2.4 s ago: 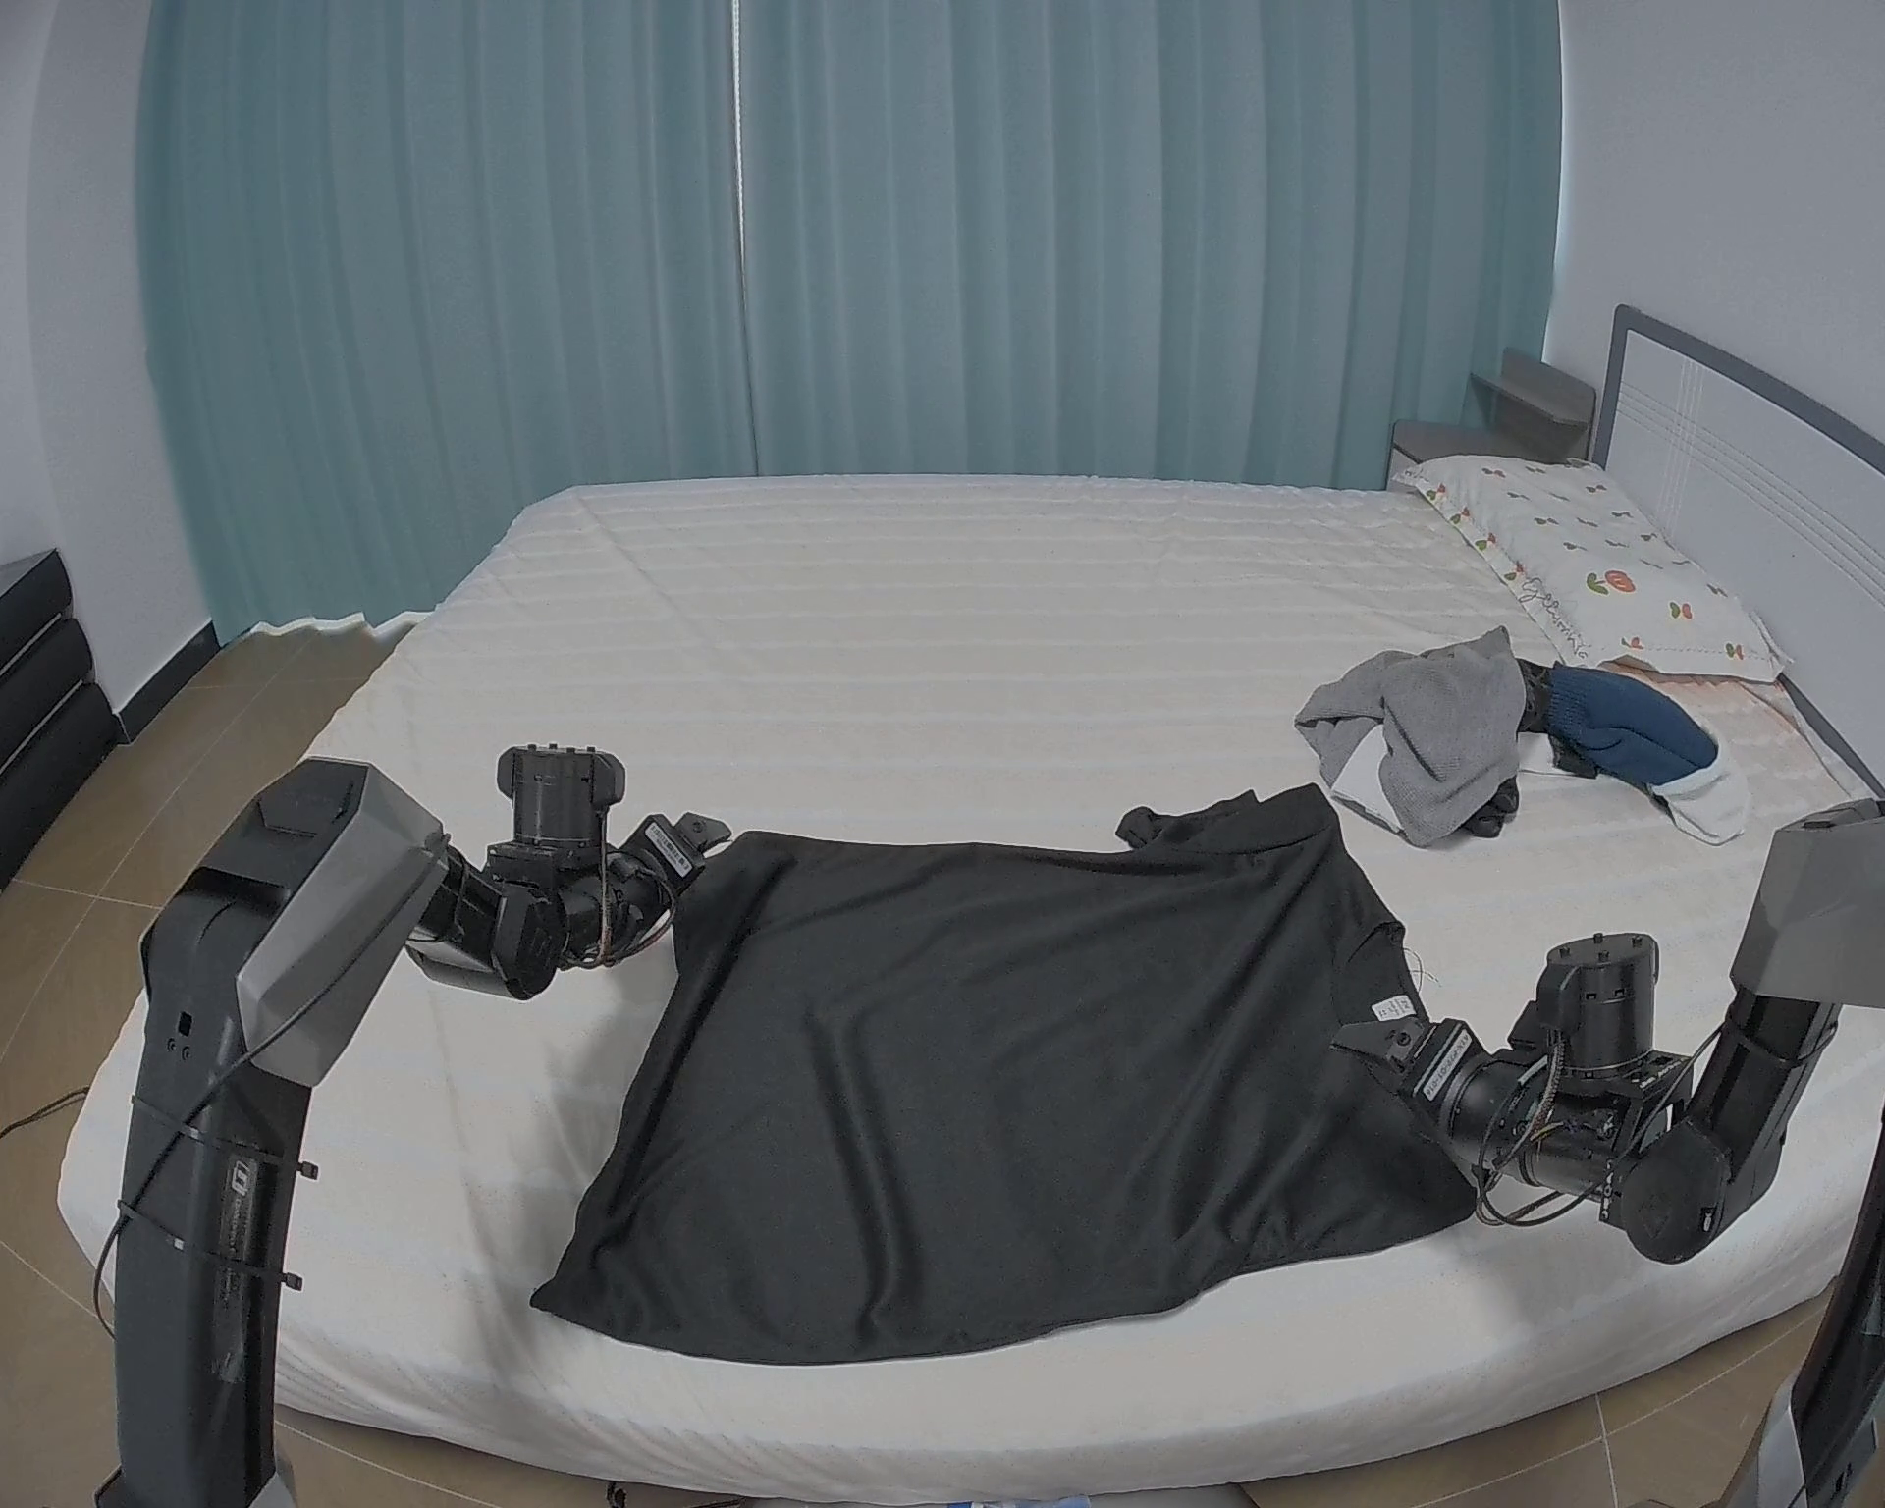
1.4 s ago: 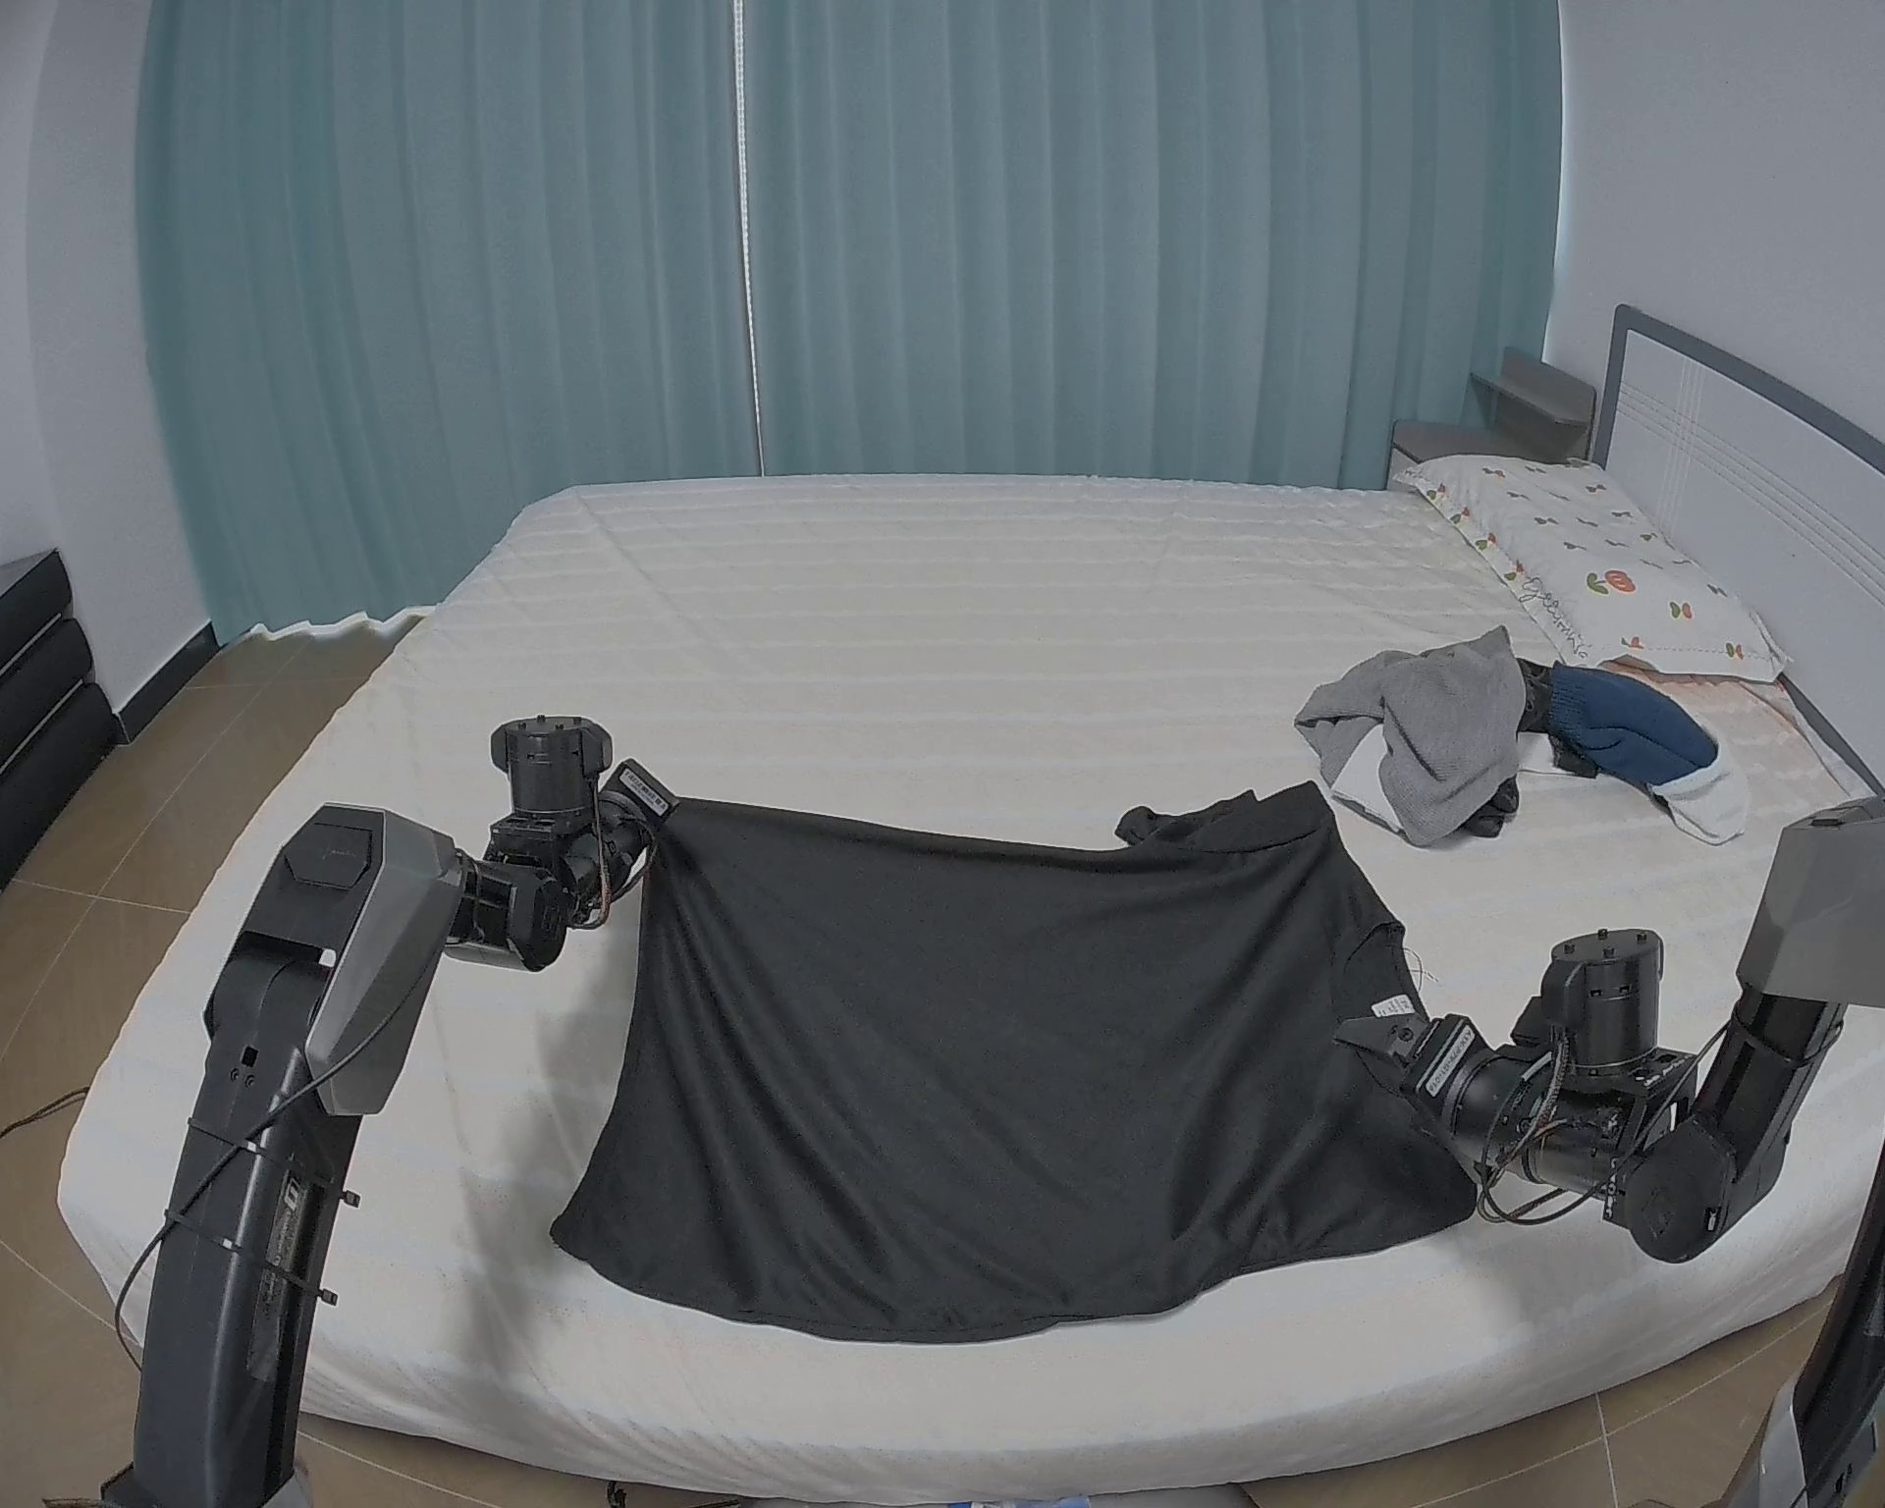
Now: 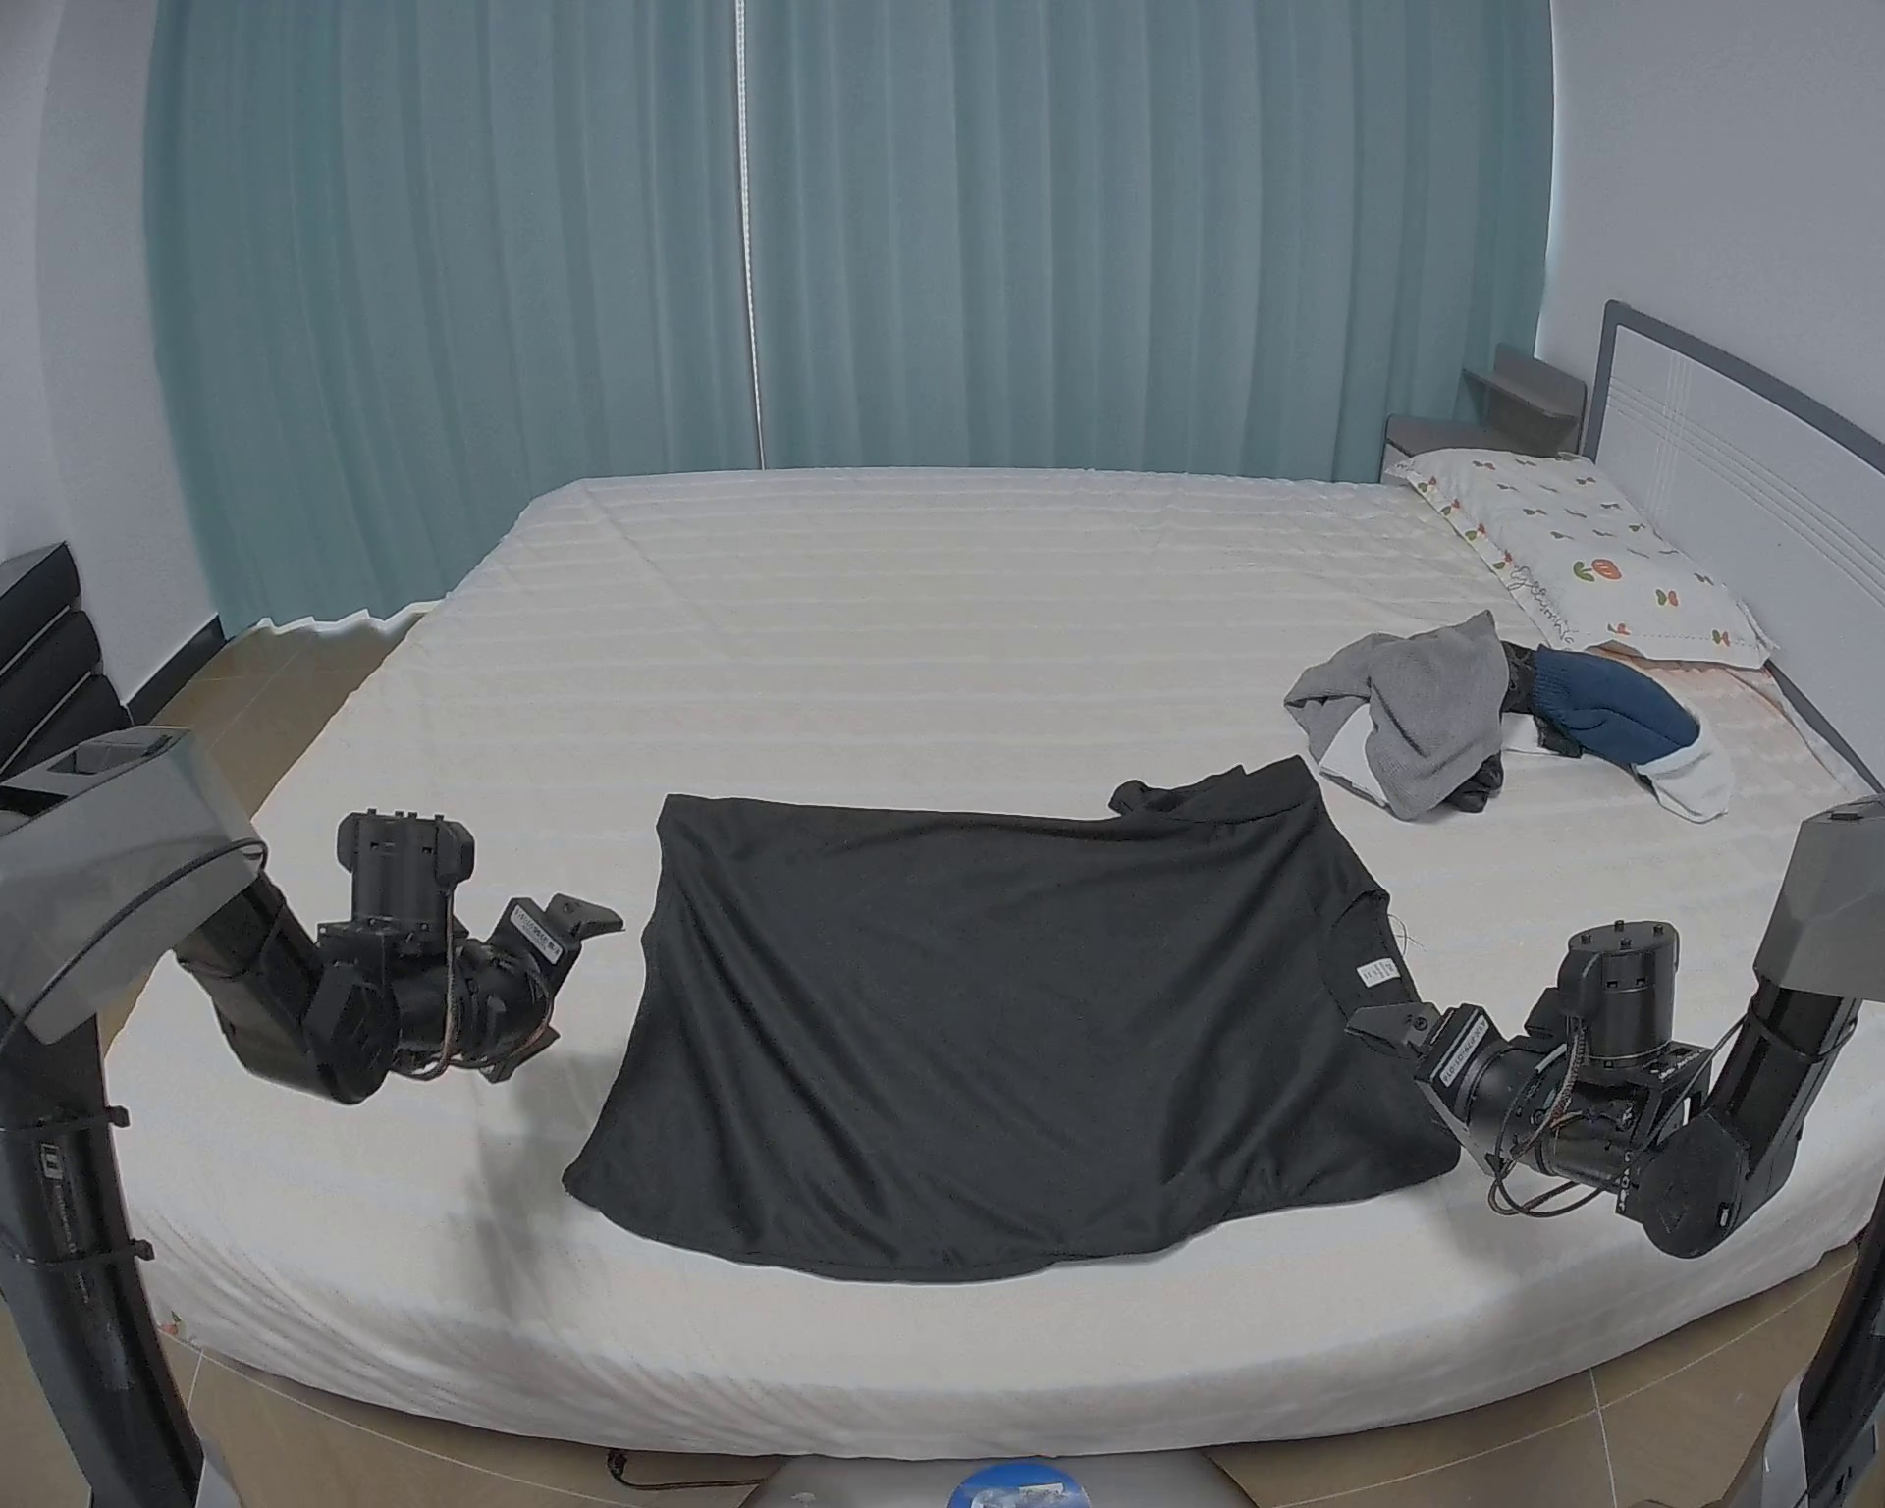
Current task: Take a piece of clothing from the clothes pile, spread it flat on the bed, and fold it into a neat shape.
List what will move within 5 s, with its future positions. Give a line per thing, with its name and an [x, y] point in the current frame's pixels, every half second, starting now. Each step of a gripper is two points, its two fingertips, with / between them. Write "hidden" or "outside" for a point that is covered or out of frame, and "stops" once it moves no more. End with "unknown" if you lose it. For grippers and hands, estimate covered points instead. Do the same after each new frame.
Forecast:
black T-shirt: [998, 1028] [994, 996] [954, 997] [916, 1004] [916, 1004] [916, 1003] [916, 997] [914, 990] [920, 989] [931, 1010] [943, 981]
robot's left gripper: [553, 1043]/[616, 939] [581, 1121]/[643, 1006] [554, 1145]/[623, 1036] [474, 1181]/[549, 1086] [457, 1186]/[536, 1102] [484, 1138]/[488, 1133] [444, 1074]/[447, 1069] [431, 1056]/[435, 1050] [412, 1064]/[417, 1059] [394, 1091]/[399, 1087] [407, 1007]/[411, 1002]
robot's right gripper: [1362, 1008]/[1431, 1097] [1362, 1013]/[1430, 1101] [1364, 1012]/[1432, 1100] [1361, 1015]/[1430, 1103] [1361, 1017]/[1430, 1105] [1359, 1023]/[1428, 1110] [1285, 1063]/[1363, 1138] [1310, 1073]/[1314, 1077] [1375, 1081]/[1379, 1085] [1413, 1094]/[1418, 1098] [1369, 945]/[1373, 949]

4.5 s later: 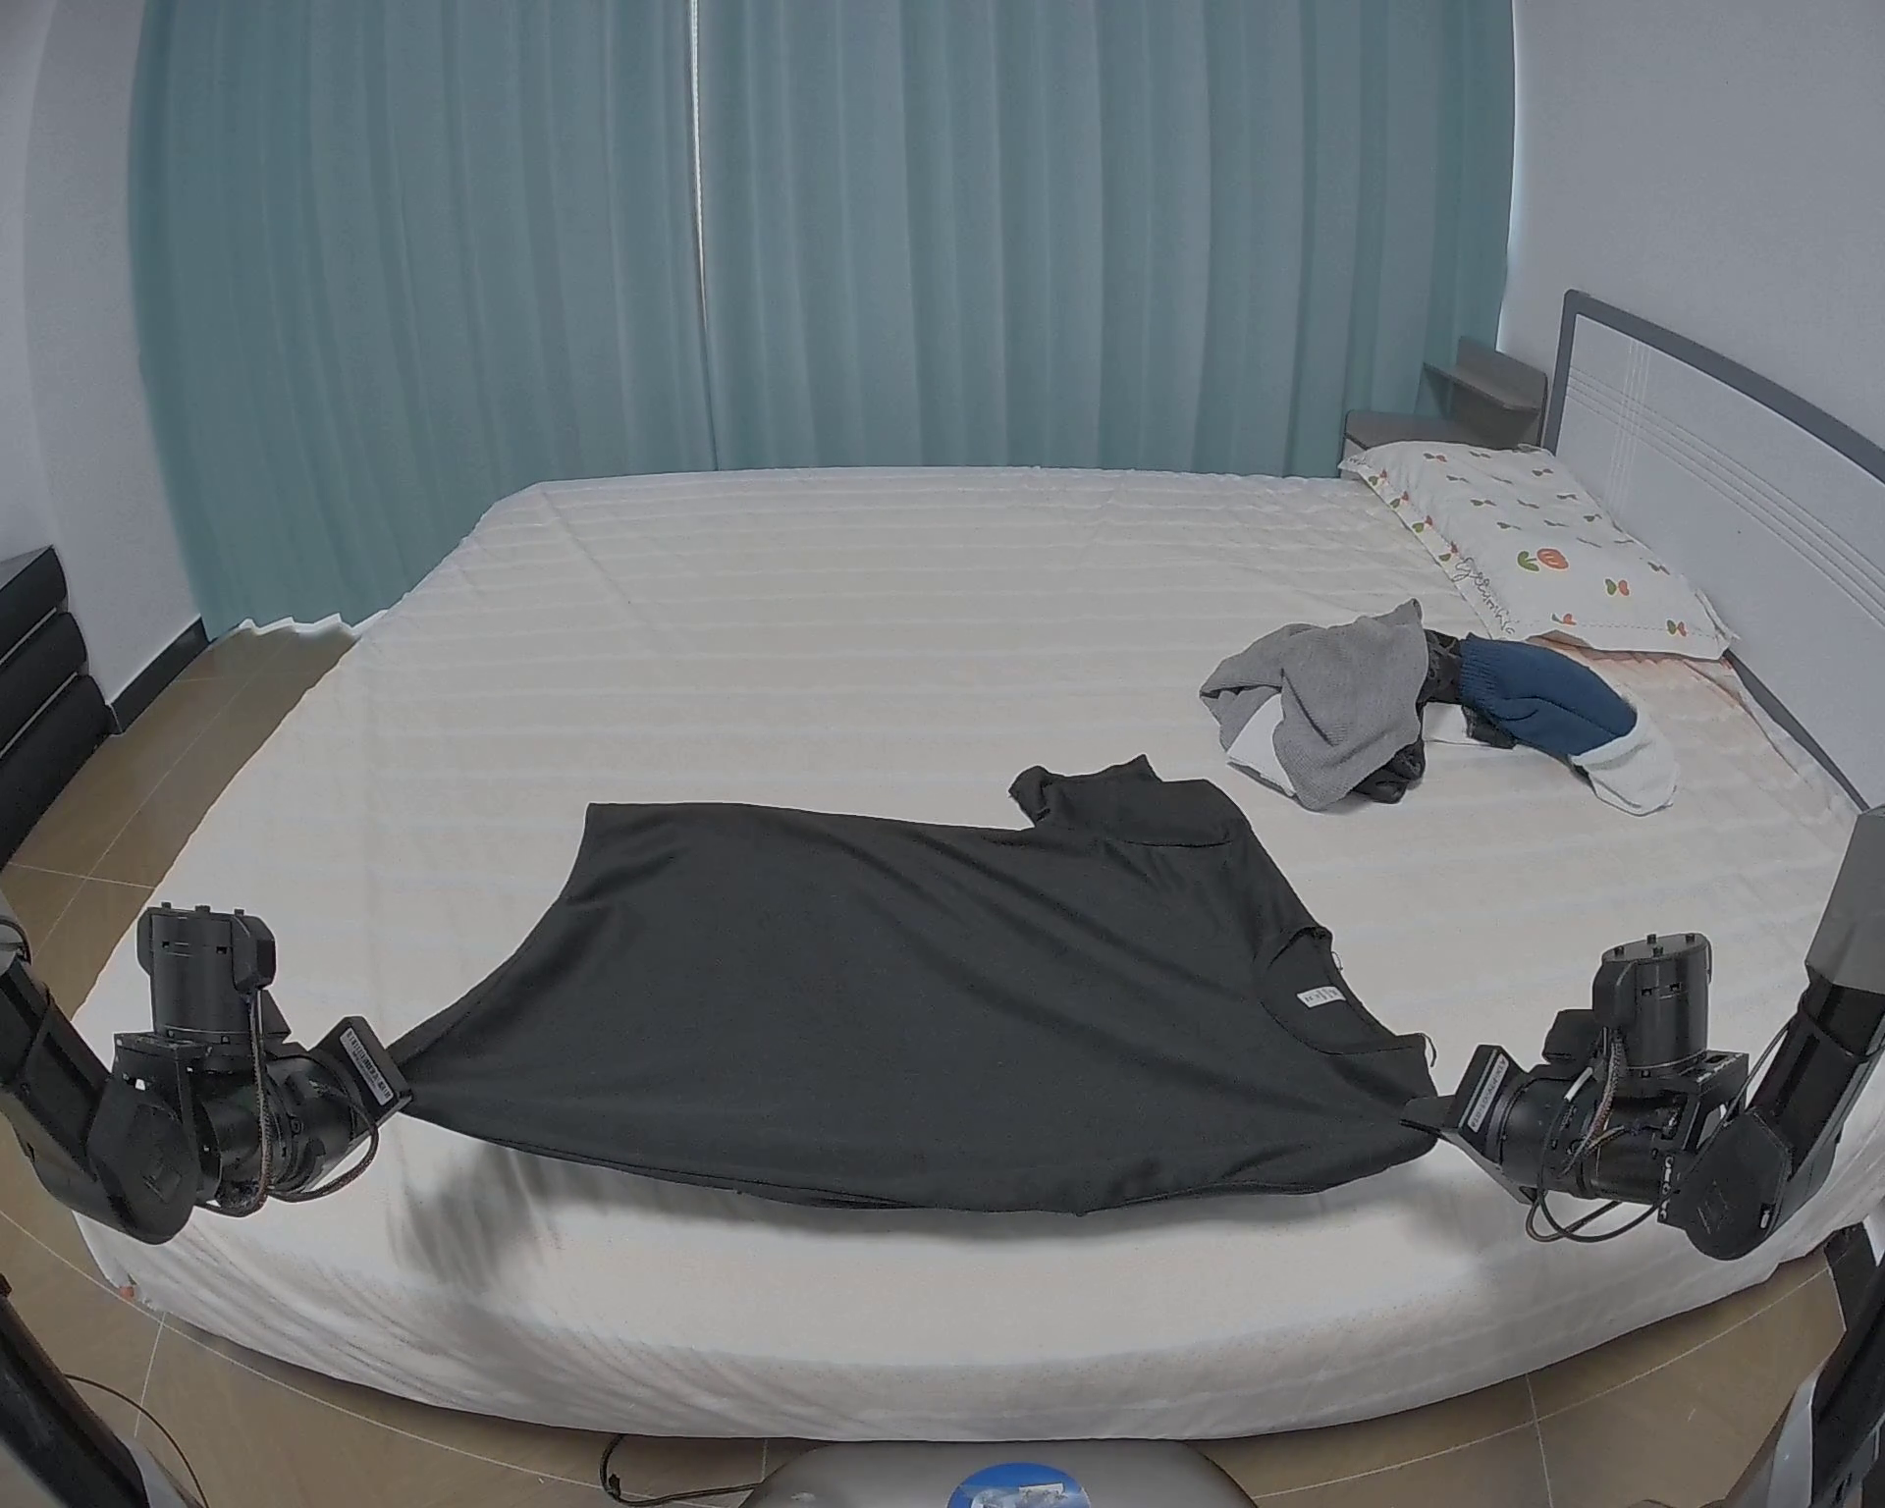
black T-shirt: [931, 1010] [943, 981] [937, 966] [934, 960] [934, 960] [934, 960] [934, 961] [939, 973] [949, 1022] [951, 1070] [948, 1077]
robot's left gripper: [394, 1091]/[399, 1087] [407, 1007]/[411, 1002] [440, 997]/[443, 991] [454, 1027]/[457, 1021] [455, 1038]/[458, 1032] [453, 1040]/[456, 1034] [452, 1039]/[456, 1033] [447, 1059]/[451, 1054] [449, 1146]/[455, 1143] [444, 1258]/[451, 1256] [448, 1264]/[455, 1262]
robot's right gripper: [1413, 1094]/[1418, 1098] [1369, 945]/[1373, 949] [1296, 877]/[1300, 881] [1271, 887]/[1288, 903] [1259, 882]/[1333, 953] [1206, 994]/[1291, 1060] [1183, 1051]/[1221, 1077] [1260, 1102]/[1264, 1105] [1374, 1218]/[1379, 1221] [1412, 1299]/[1418, 1301] [1363, 1309]/[1457, 1332]

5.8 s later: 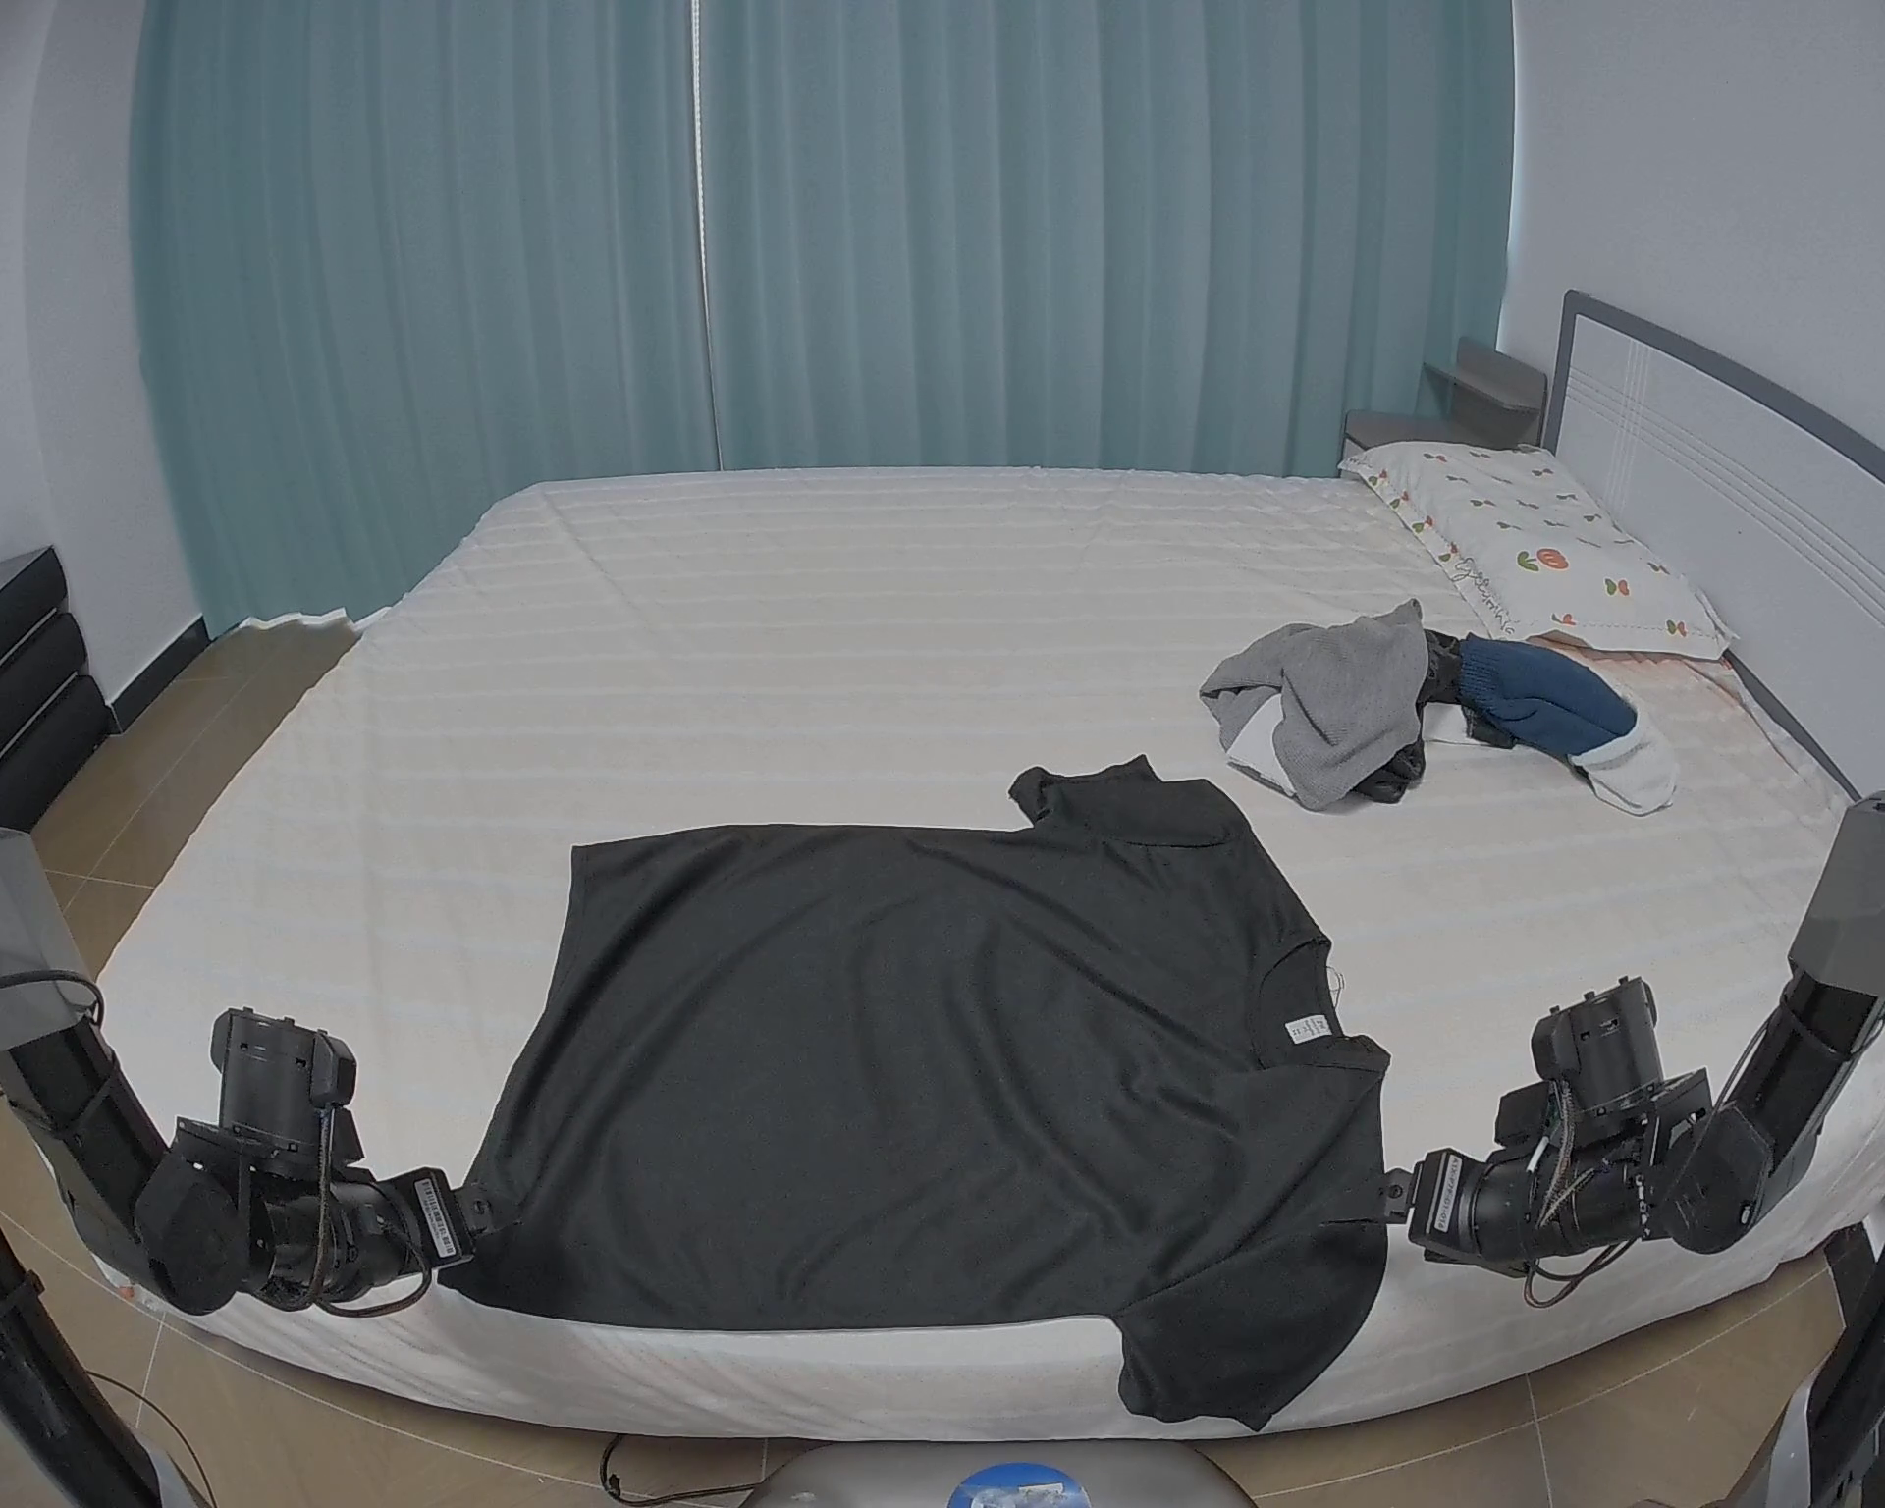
black T-shirt: [942, 1087] [942, 1087] [942, 1087] [943, 1087] [944, 1087] [946, 1087] [942, 1089] [966, 1093] [1022, 1104] [1026, 1141] [1014, 1165]
robot's left gripper: [393, 1246]/[511, 1211] [390, 1233]/[507, 1196] [390, 1234]/[507, 1197] [391, 1233]/[508, 1197] [391, 1232]/[508, 1195] [391, 1233]/[508, 1196] [394, 1226]/[507, 1181] [396, 1216]/[507, 1168] [422, 1201]/[524, 1136] [452, 1208]/[550, 1136] [470, 1219]/[569, 1147]
robot's right gripper: [1330, 1197]/[1429, 1235] [1362, 1208]/[1376, 1213] [1394, 1239]/[1399, 1241] [1333, 1162]/[1422, 1205] [1359, 1195]/[1364, 1197] [1386, 1235]/[1390, 1237] [1355, 1218]/[1432, 1255] [1362, 1161]/[1440, 1219] [1366, 1144]/[1442, 1202] stops

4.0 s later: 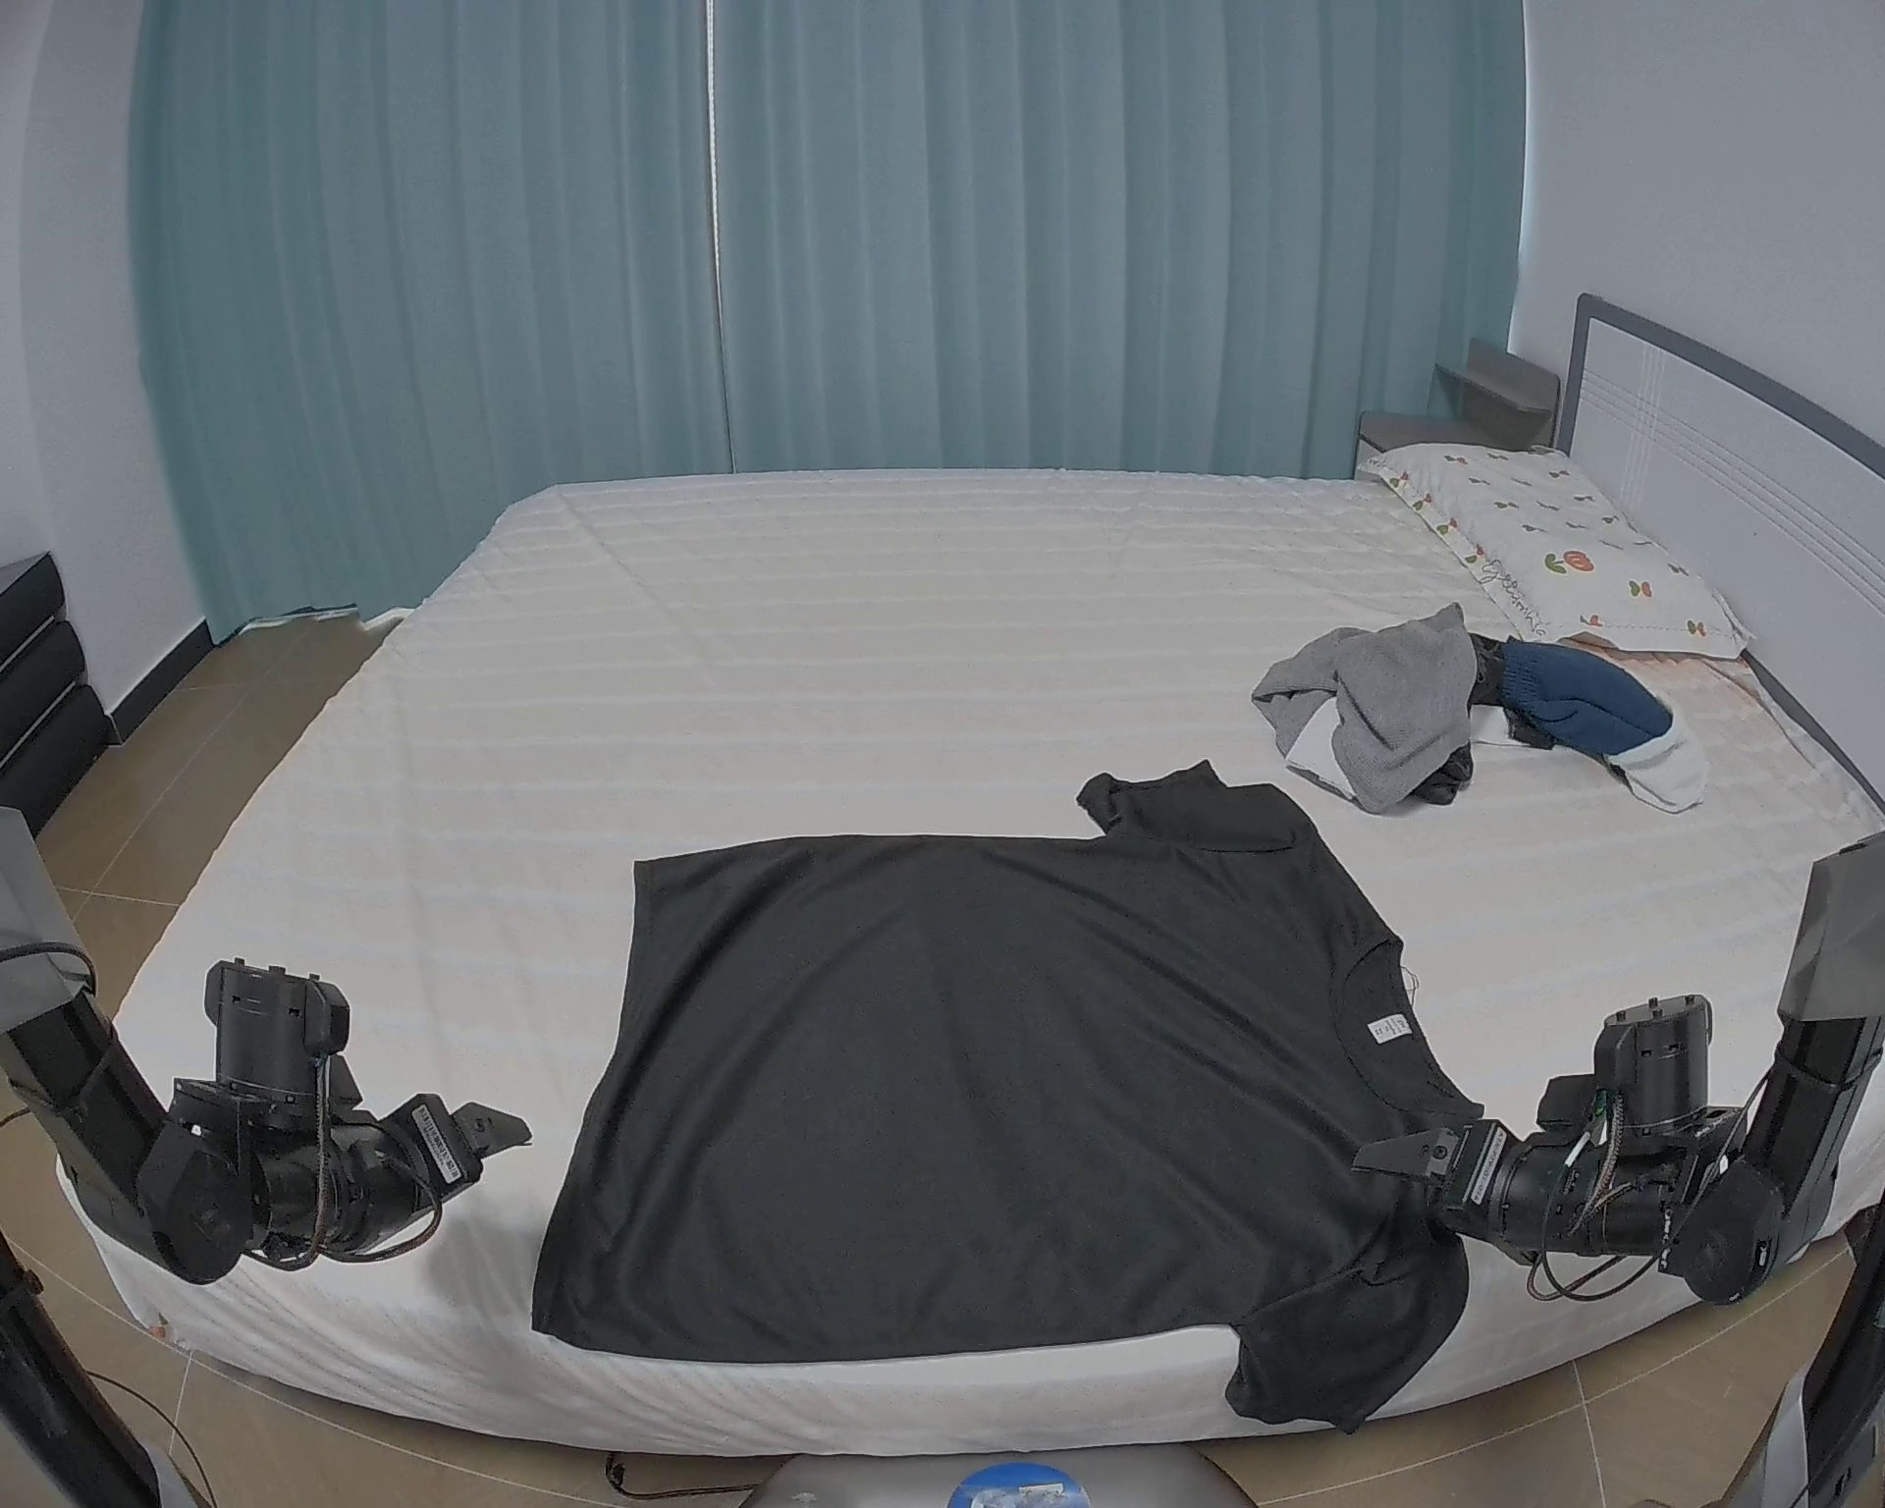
black T-shirt: [1022, 1104] [1026, 1141] [1014, 1165] [993, 1166] [993, 1166] [993, 1166] [993, 1166] [991, 1161] stops
robot's left gripper: [422, 1201]/[524, 1136] [452, 1208]/[550, 1136] [470, 1219]/[569, 1147] [479, 1100]/[573, 1019] [521, 947]/[604, 865] [583, 917]/[652, 839] [595, 928]/[656, 856] [605, 880]/[608, 876] [589, 863]/[593, 859] stops
robot's right gripper: [1366, 1144]/[1442, 1202] [1366, 1141]/[1442, 1199] [1368, 1138]/[1444, 1196] [1371, 1130]/[1444, 1193] [1373, 1123]/[1444, 1190] [1375, 1121]/[1446, 1190] [1371, 1114]/[1441, 1183] [1348, 1009]/[1424, 1080] [1307, 838]/[1385, 909] [1284, 829]/[1359, 887] [1295, 852]/[1310, 864]

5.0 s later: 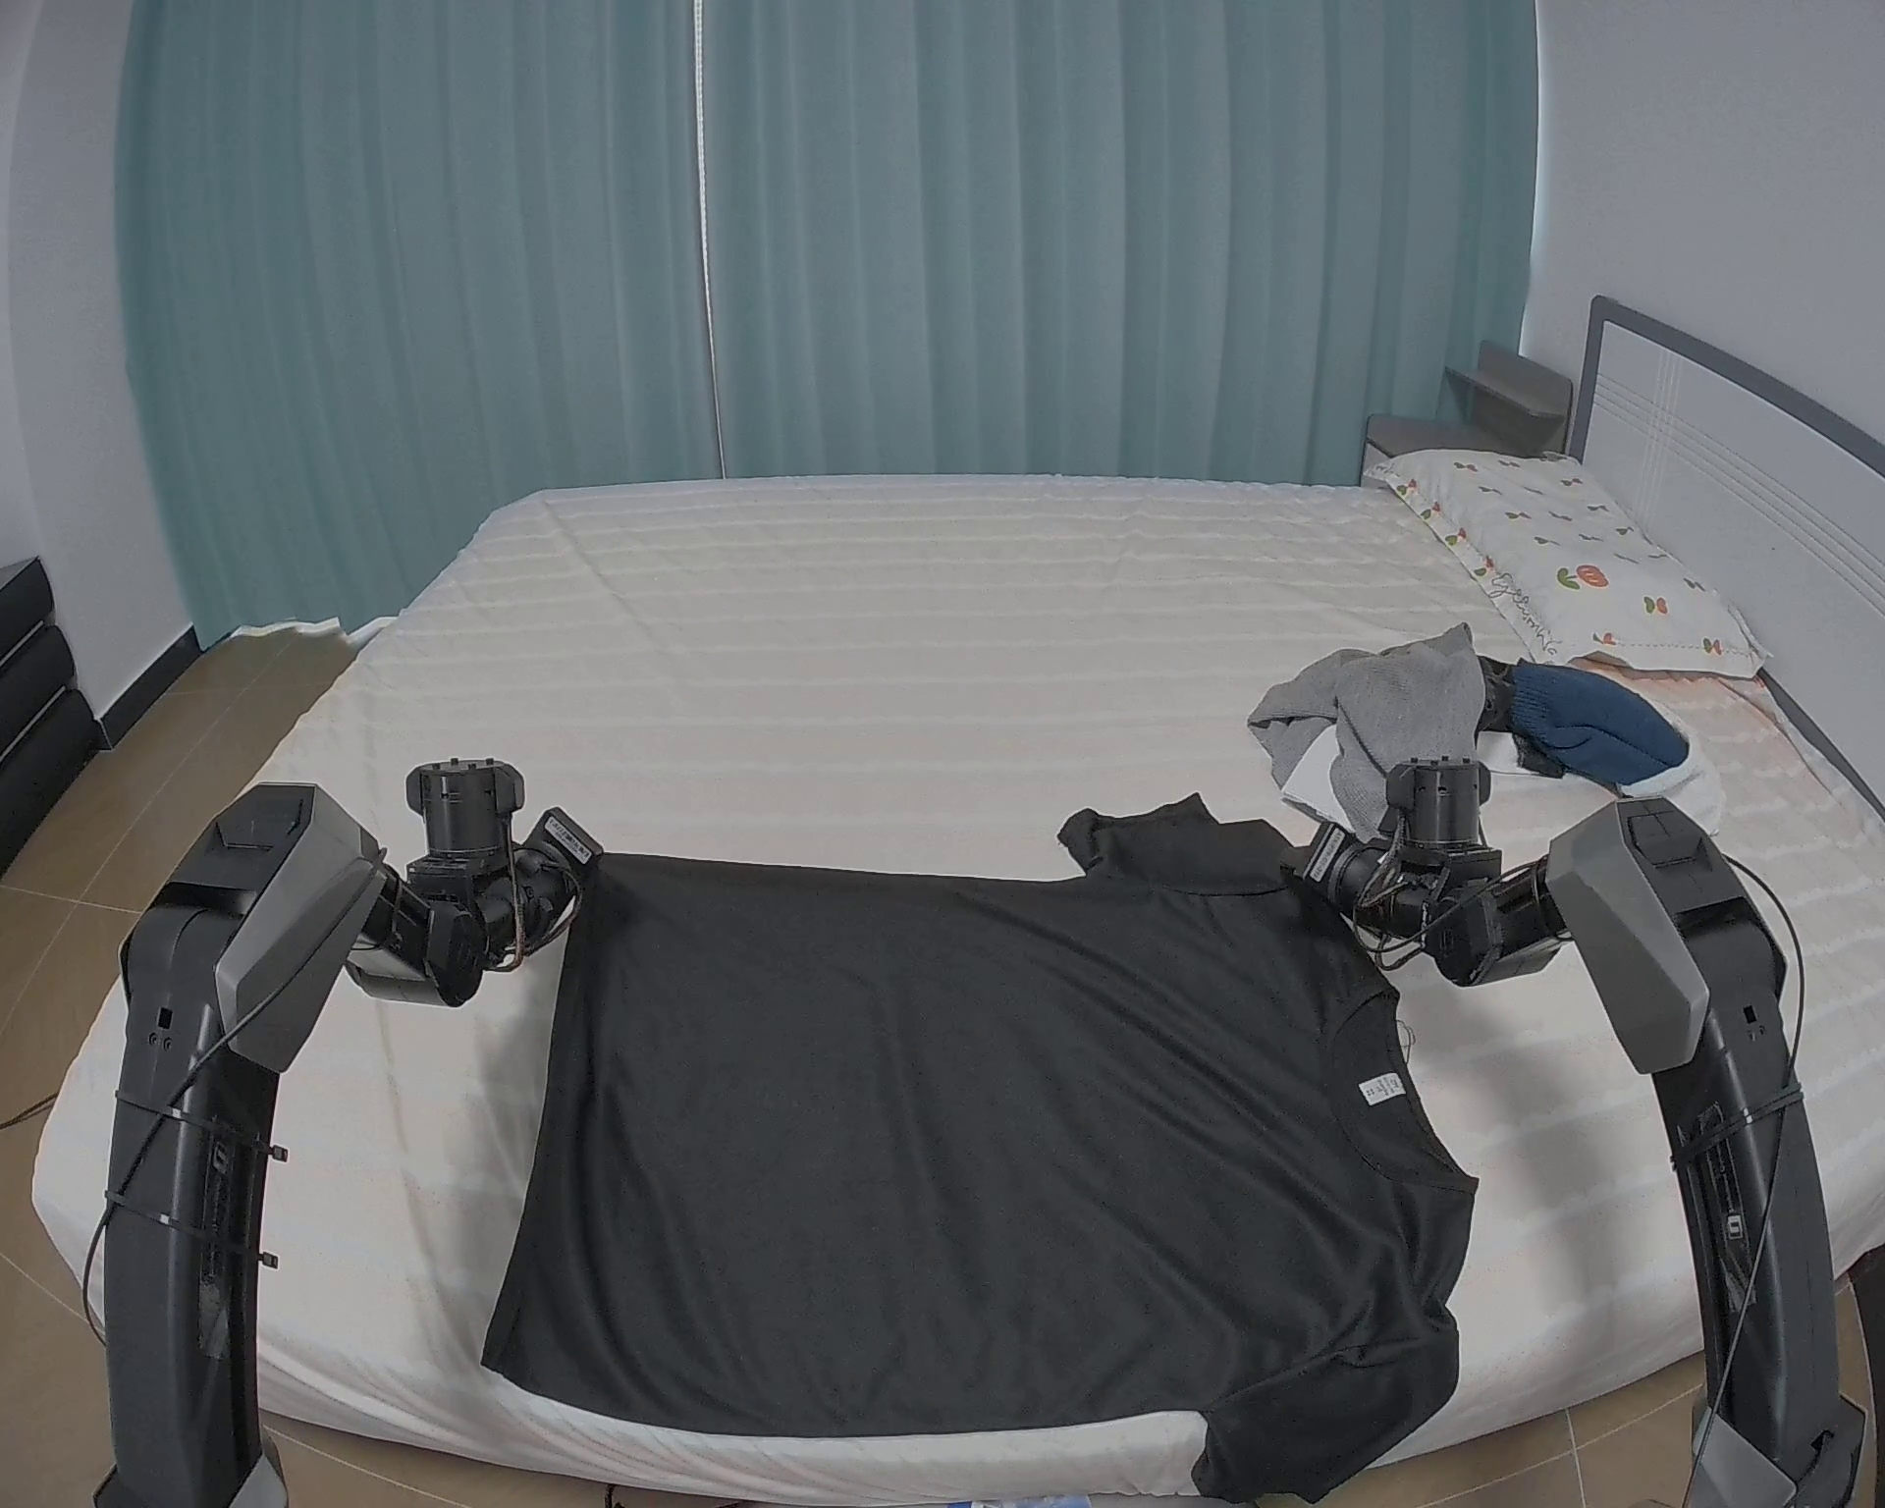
black T-shirt: [987, 1152] [990, 1140] [993, 1128] [995, 1116] [998, 1130] [998, 1131] [998, 1131] [1001, 1077] [983, 1055] [951, 1054] [942, 1062]
robot's left gripper: [583, 863]/[587, 858] [577, 846]/[580, 841] [574, 817]/[577, 812] [581, 835]/[584, 830] [560, 885]/[614, 803] [539, 898]/[595, 811] [505, 1017]/[568, 919] [486, 1216]/[547, 1105] [495, 1241]/[552, 1128] [474, 1219]/[531, 1111] [435, 1203]/[514, 1136]
robot's right gripper: [1295, 852]/[1310, 864] [1316, 788]/[1320, 791] [1336, 740]/[1340, 743] [1329, 779]/[1333, 782] [1302, 776]/[1375, 828] [1320, 820]/[1397, 876] [1373, 904]/[1447, 983] [1402, 1025]/[1464, 1117] [1398, 1052]/[1461, 1142] [1394, 1065]/[1459, 1154] [1394, 1067]/[1459, 1156]

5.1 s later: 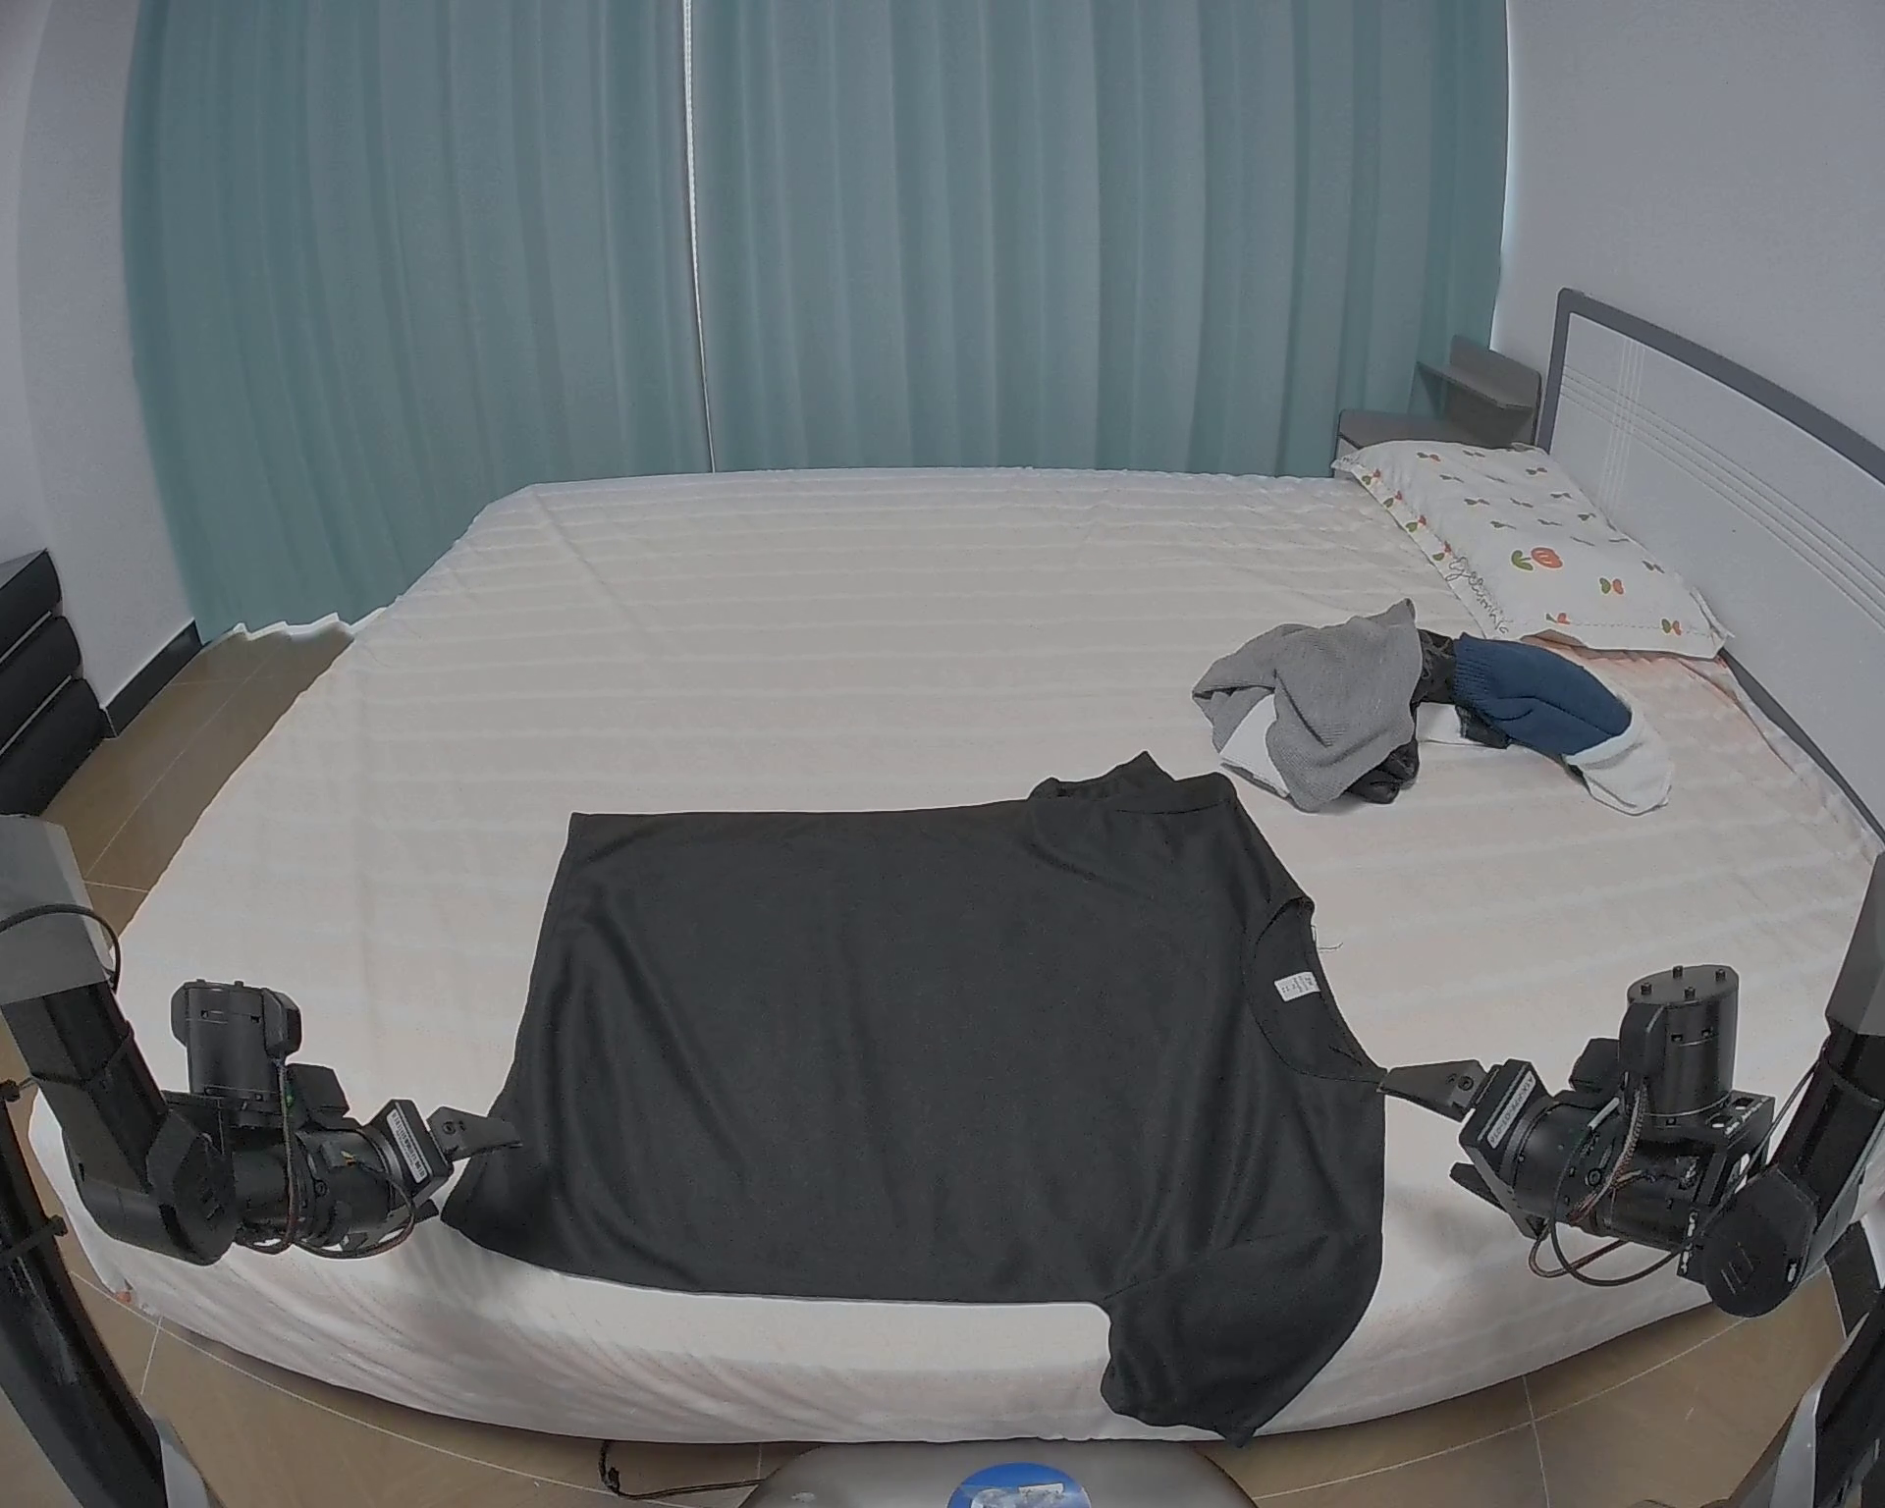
robot's left gripper: [438, 1209]/[518, 1142] [453, 1214]/[537, 1149] [490, 1197]/[512, 1182] [462, 1202]/[466, 1198] [428, 1201]/[432, 1196] stops
robot's right gripper: [1395, 1067]/[1459, 1156] [1394, 1071]/[1459, 1159] [1392, 1076]/[1458, 1163] [1394, 1084]/[1465, 1165] [1375, 1117]/[1451, 1190] [1327, 1111]/[1405, 1179] [1357, 1121]/[1362, 1125] [1351, 1039]/[1356, 1043] [1323, 1021]/[1358, 1049] [1327, 1077]/[1404, 1128] [1309, 1179]/[1384, 1205]

